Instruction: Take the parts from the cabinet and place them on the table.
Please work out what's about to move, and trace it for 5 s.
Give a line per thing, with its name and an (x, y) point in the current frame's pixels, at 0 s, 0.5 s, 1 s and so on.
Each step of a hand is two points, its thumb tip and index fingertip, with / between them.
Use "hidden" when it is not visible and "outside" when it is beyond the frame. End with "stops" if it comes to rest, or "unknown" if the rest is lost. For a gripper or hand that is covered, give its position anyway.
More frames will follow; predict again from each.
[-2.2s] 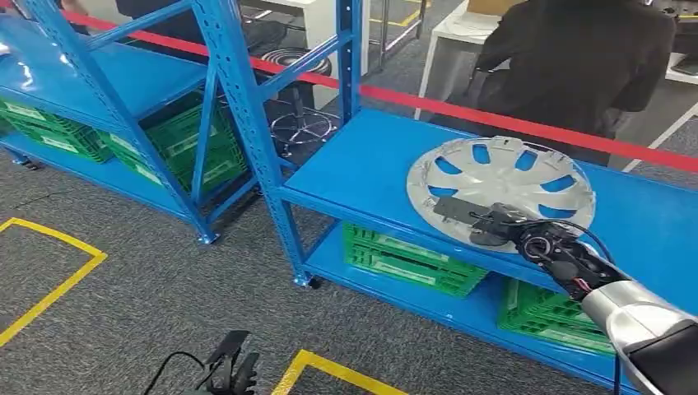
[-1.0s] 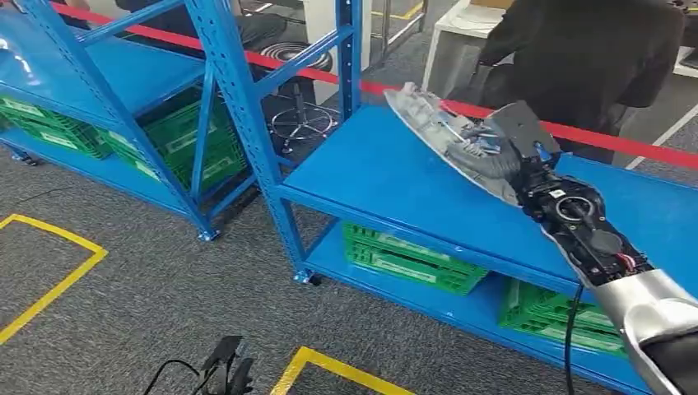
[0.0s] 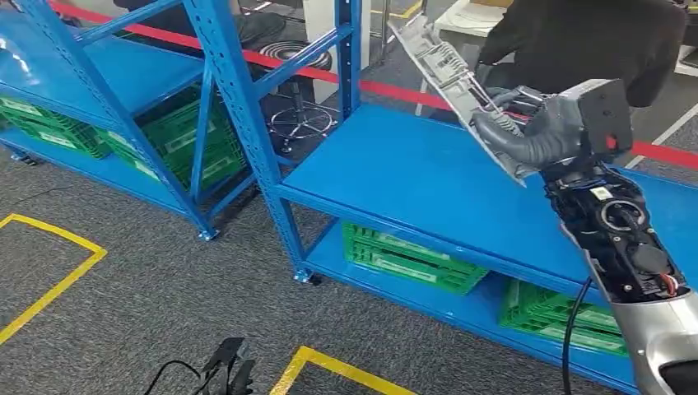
silver plastic wheel cover: (461, 100) (457, 96) (455, 92) (455, 91) (456, 90) (457, 89) (455, 91) (455, 94) (456, 96) (440, 100) (409, 109)
right robot hand: (474, 117)/(492, 99) (476, 114)/(493, 97) (478, 111)/(494, 96) (478, 111)/(494, 96) (479, 111)/(496, 95) (480, 110)/(496, 95) (477, 111)/(494, 96) (474, 113)/(492, 98) (462, 108)/(480, 92) (444, 109)/(462, 92) (415, 121)/(432, 104)
left robot hand: (253, 361)/(251, 390) (261, 357)/(248, 390) (269, 351)/(246, 387) (277, 355)/(249, 354) (277, 359)/(247, 351) (279, 363)/(248, 353) (282, 369)/(251, 360) (284, 373)/(254, 364) (286, 376)/(257, 367) stops

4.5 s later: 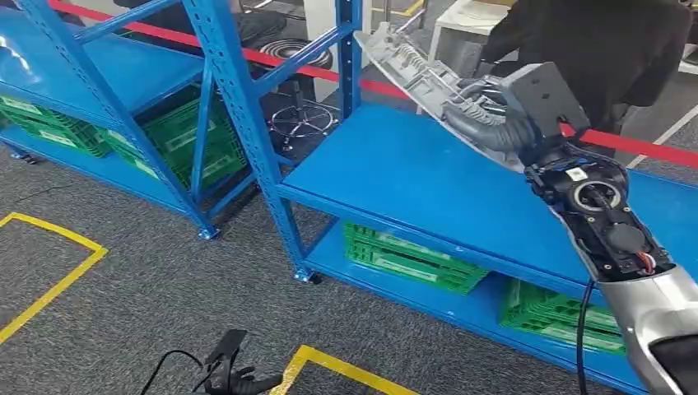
silver plastic wheel cover: (440, 100) (409, 109) (387, 117) (395, 119) (397, 121) (392, 127) (389, 133) (386, 139) (377, 146) (366, 155) (365, 158)
right robot hand: (444, 109)/(462, 92) (415, 121)/(432, 104) (395, 130)/(410, 114) (404, 132)/(420, 115) (407, 133)/(422, 117) (408, 142)/(424, 124) (412, 153)/(429, 135) (414, 164)/(432, 146) (411, 177)/(431, 160) (404, 190)/(426, 172) (403, 196)/(426, 178)

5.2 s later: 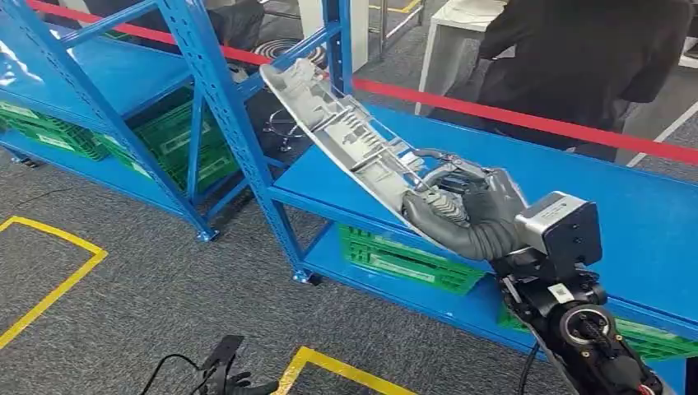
silver plastic wheel cover: (365, 158) (363, 162) (359, 161) (361, 159) (391, 167) (417, 167) (448, 166) (485, 166) (451, 175) (428, 181) (424, 180)
right robot hand: (404, 197)/(426, 179) (403, 201)/(426, 182) (397, 201)/(420, 182) (389, 201)/(410, 183) (396, 205)/(416, 186) (397, 213)/(425, 191) (400, 219)/(437, 196) (411, 221)/(452, 203) (396, 236)/(437, 212) (381, 243)/(423, 215) (376, 243)/(416, 215)

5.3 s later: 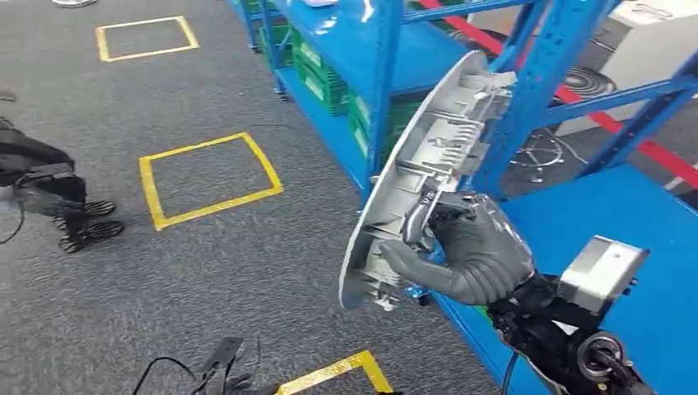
silver plastic wheel cover: (424, 180) (430, 180) (421, 181) (425, 181) (417, 184) (419, 182) (411, 185) (407, 187) (403, 189) (400, 193) (397, 196)
right robot hand: (381, 245)/(421, 218) (381, 242)/(420, 217) (384, 250)/(424, 220) (382, 245)/(421, 219) (381, 253)/(420, 225) (378, 250)/(417, 222) (375, 255)/(413, 227) (370, 257)/(407, 228) (366, 258)/(402, 230) (367, 261)/(402, 231) (369, 264)/(403, 233)

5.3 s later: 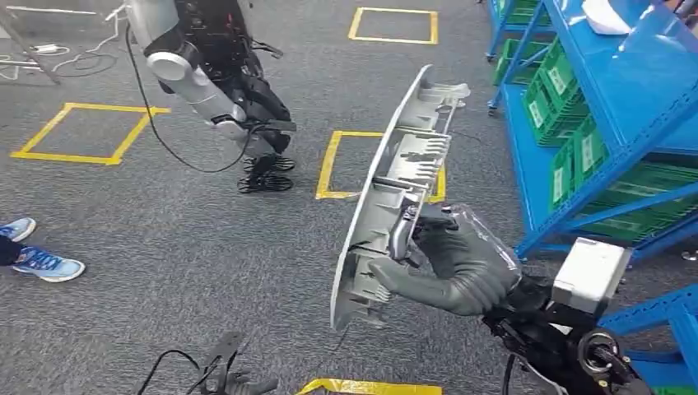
silver plastic wheel cover: (395, 197) (391, 198) (388, 199) (383, 201) (377, 205) (370, 210) (366, 213) (362, 216) (359, 218) (360, 220) (355, 225)
right robot hand: (370, 265)/(404, 235) (366, 264)/(400, 234) (362, 263)/(396, 233) (358, 264)/(391, 234) (352, 269)/(385, 237) (346, 274)/(380, 240) (343, 279)/(376, 244) (342, 284)/(375, 248) (344, 292)/(376, 252) (343, 296)/(374, 255) (345, 301)/(373, 259)

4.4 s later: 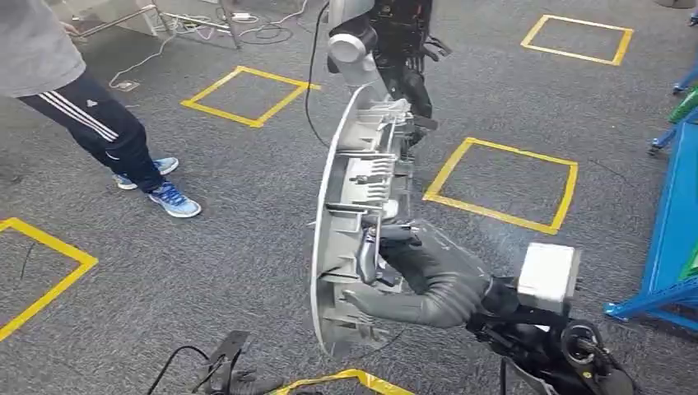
silver plastic wheel cover: (361, 219) (356, 225) (351, 228) (346, 231) (342, 234) (333, 237) (337, 238) (338, 240) (336, 240) (342, 236) (349, 231)
right robot hand: (342, 295)/(374, 254) (346, 301)/(374, 259) (342, 301)/(370, 259) (338, 300)/(367, 259) (333, 300)/(362, 258) (324, 296)/(352, 257) (328, 287)/(357, 252) (325, 279)/(354, 248) (320, 277)/(349, 247) (329, 277)/(357, 245) (340, 276)/(369, 243)
bystander's hand: outside outside outside (169, 74)/(158, 86) (170, 73)/(159, 84) (189, 67)/(178, 77) (220, 62)/(209, 72) (247, 58)/(235, 68) (259, 58)/(248, 68) (283, 55)/(272, 65) (312, 52)/(300, 61)

